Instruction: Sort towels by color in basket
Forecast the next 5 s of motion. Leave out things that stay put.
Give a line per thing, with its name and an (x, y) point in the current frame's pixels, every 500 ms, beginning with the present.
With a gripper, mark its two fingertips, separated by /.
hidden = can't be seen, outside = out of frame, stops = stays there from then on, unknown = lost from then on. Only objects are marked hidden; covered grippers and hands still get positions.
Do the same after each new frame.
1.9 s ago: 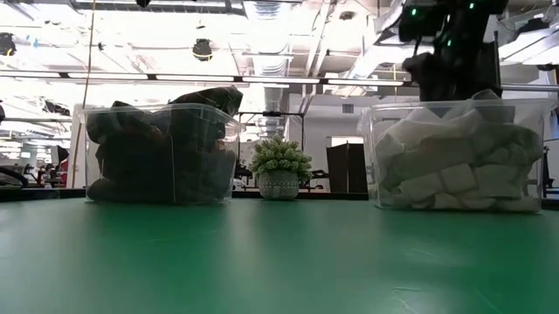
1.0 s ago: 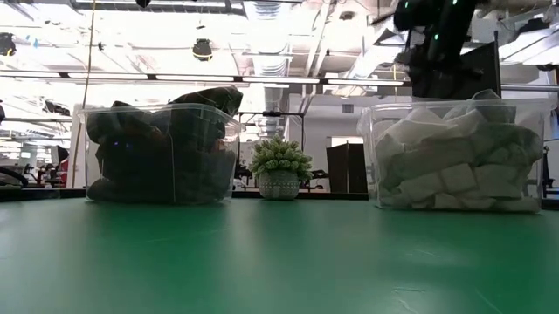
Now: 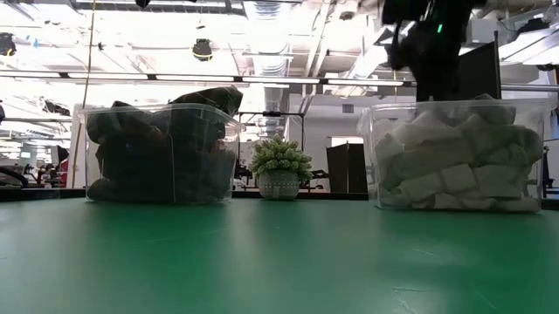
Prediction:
clear bin of white towels: (456, 157) (455, 157) (454, 157) (454, 157) (453, 157) (451, 157) (447, 157) (432, 159) (419, 162) stops
white towel: (454, 128) (454, 129) (454, 128) (454, 133) (453, 139) (451, 132) (448, 134) (432, 142) (420, 144) stops
dark gray towel: (201, 113) (201, 113) (201, 113) (201, 113) (201, 113) (201, 113) (201, 113) (201, 113) (201, 113) (201, 113) (200, 125)
robot's left gripper: outside (192, 5)/outside (190, 8)/outside (190, 9)/outside (189, 10)/outside (189, 9)/outside (189, 9)/outside (189, 9)/outside (188, 12)/outside (179, 41)/(187, 26) (184, 126)/(188, 126)
robot's right gripper: (416, 116)/(416, 116) (406, 169)/(409, 170) (401, 103)/(417, 119) (399, 82)/(417, 108) (395, 120)/(415, 148) (426, 68)/(445, 93) (455, 132)/(470, 139) (429, 171)/(446, 169) (426, 164)/(434, 159) (432, 105)/(445, 106) (430, 30)/(448, 45)

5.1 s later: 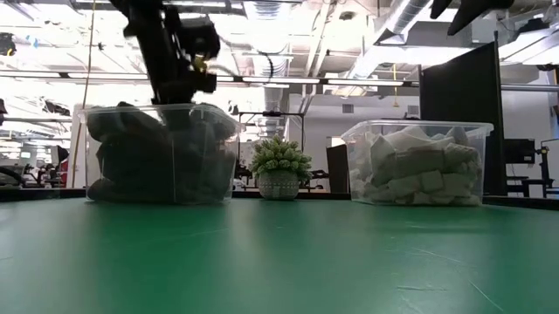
clear bin of dark towels: (161, 154) (156, 156) (149, 156) stops
dark gray towel: (200, 127) (194, 135) (190, 133) (190, 126) (192, 121) (192, 127) (187, 129) (185, 143) (188, 135) (191, 129) (192, 129)
robot's left gripper: (184, 142)/(187, 141) (180, 167)/(183, 168) (178, 136)/(185, 135) (169, 106)/(174, 105) (208, 93)/(212, 87) (210, 117)/(210, 117) (185, 126)/(185, 126) (187, 150)/(189, 149) (185, 129)/(198, 115) (197, 79)/(204, 62) (197, 137)/(212, 113)
robot's right gripper: (432, 22)/(450, 39) (428, 25)/(446, 41) (421, 30)/(438, 44) (412, 27)/(429, 42) (411, 26)/(428, 42) (408, 24)/(426, 40) (408, 24)/(426, 40) (408, 23)/(425, 39) (408, 24)/(425, 40) (407, 25)/(425, 41) (400, 17)/(417, 35)

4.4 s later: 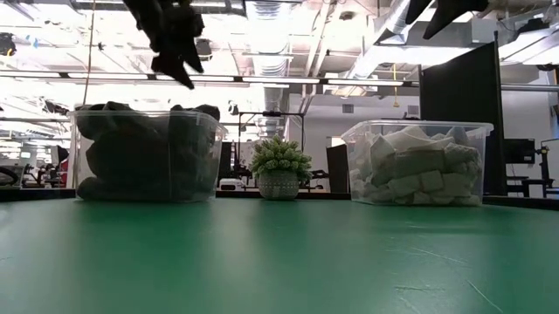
robot's left gripper: (191, 87)/(200, 73) (203, 123)/(216, 98) (208, 109)/(221, 82) (189, 55)/(196, 21) (163, 22)/outside (161, 53)/(154, 25) (152, 71)/(148, 59) (151, 65)/(151, 64) (142, 89)/(141, 89) (136, 109)/(136, 109) (136, 111)/(135, 111)
robot's right gripper: (407, 25)/(425, 41) (400, 18)/(418, 36) (400, 16)/(417, 35) (397, 6)/(414, 29) (398, 20)/(408, 54) (425, 28)/(429, 62) (439, 49)/(438, 83) (439, 57)/(437, 92) (444, 90)/(441, 113) stops

